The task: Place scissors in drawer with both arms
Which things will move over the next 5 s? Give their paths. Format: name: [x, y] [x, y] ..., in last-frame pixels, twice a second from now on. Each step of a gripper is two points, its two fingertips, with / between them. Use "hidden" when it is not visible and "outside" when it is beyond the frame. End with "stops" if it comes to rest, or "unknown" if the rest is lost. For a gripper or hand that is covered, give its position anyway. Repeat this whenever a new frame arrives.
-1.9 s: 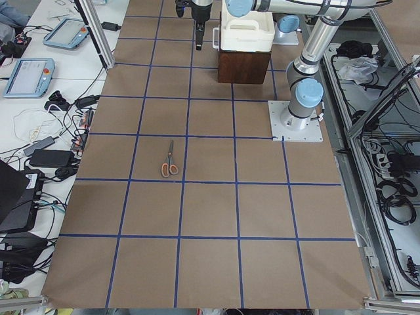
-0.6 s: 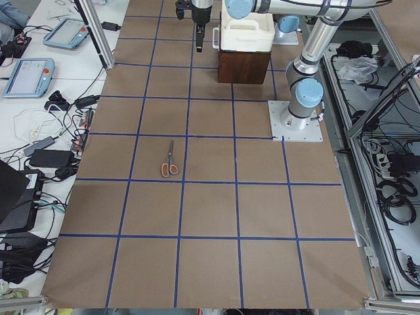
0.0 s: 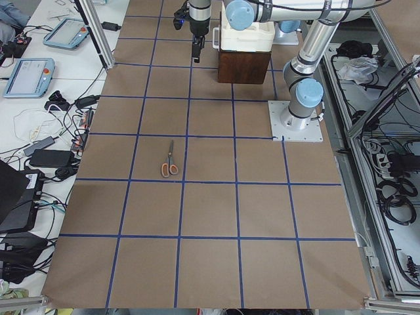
robot's left gripper: [197, 63]/[201, 49] [184, 90]/[193, 76] [170, 116]/[182, 103] [163, 132]/[179, 123] [155, 144]/[174, 142] [154, 153]/[173, 153] [155, 157]/[173, 158] [159, 157]/[177, 158] [159, 156]/[176, 157] [162, 157]/[174, 158] [164, 158]/[172, 158]
robot's right gripper: outside [189, 7]/[203, 0] [192, 23]/[207, 17] [195, 32]/[210, 26] [197, 38]/[211, 33] [200, 42]/[214, 36] [201, 42]/[215, 36] [202, 43]/[216, 37] [203, 46]/[216, 40] [203, 47]/[217, 41] [205, 48]/[218, 42]

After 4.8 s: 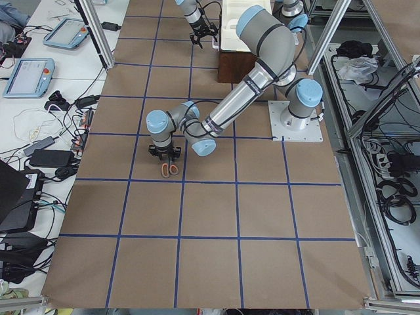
orange-handled scissors: [170, 161] [167, 159] [164, 155] [164, 138] [167, 119] [182, 87] [194, 61] [198, 56] [200, 52] stops
wooden drawer with white handle: [234, 43] [232, 43] [229, 43] [225, 43] [221, 43] [217, 43] [213, 43] [210, 43] [207, 43] [205, 43] [203, 43]
robot's left gripper: [162, 157]/[174, 158] [165, 158]/[171, 158] [163, 153]/[169, 154] [161, 140]/[167, 141] [164, 116]/[171, 117] [179, 81]/[185, 81] [193, 58]/[199, 58] [196, 51]/[202, 51] stops
robot's right gripper: [205, 48]/[218, 41] [204, 49]/[218, 43] [198, 49]/[212, 44] [193, 48]/[207, 42] [189, 47]/[203, 41] [185, 47]/[199, 42] [182, 46]/[196, 41] [179, 45]/[193, 40] [176, 44]/[190, 39] [174, 44]/[188, 39] [173, 44]/[186, 39]

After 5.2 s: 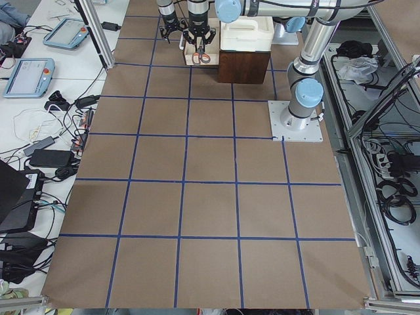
orange-handled scissors: [200, 52] [200, 52] [200, 52] [200, 48] [200, 43] [200, 39] [201, 38] [202, 39] [203, 41] [204, 43] [204, 45]
robot's left gripper: [198, 51]/[204, 51] [197, 52]/[204, 52] [197, 52]/[204, 52] [197, 51]/[204, 51] [197, 42]/[203, 42] [197, 37]/[203, 37] [198, 36]/[203, 37] [199, 37]/[204, 37] [201, 40]/[206, 41] [202, 44]/[207, 44] [202, 45]/[207, 45]
robot's right gripper: [172, 43]/[186, 38] [171, 43]/[185, 38] [171, 36]/[185, 31] [173, 23]/[186, 16] [177, 1]/outside outside outside outside outside outside outside

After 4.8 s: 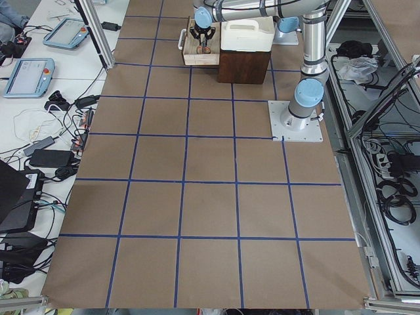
robot's left gripper: [201, 45]/[206, 45] [202, 45]/[208, 45] [199, 43]/[212, 43] [196, 33]/[211, 33] [189, 29]/[205, 26] [190, 44]/[204, 35] [200, 49]/[204, 36] [204, 51]/[204, 38] [200, 50]/[201, 38] [201, 48]/[201, 35] [202, 45]/[202, 31]

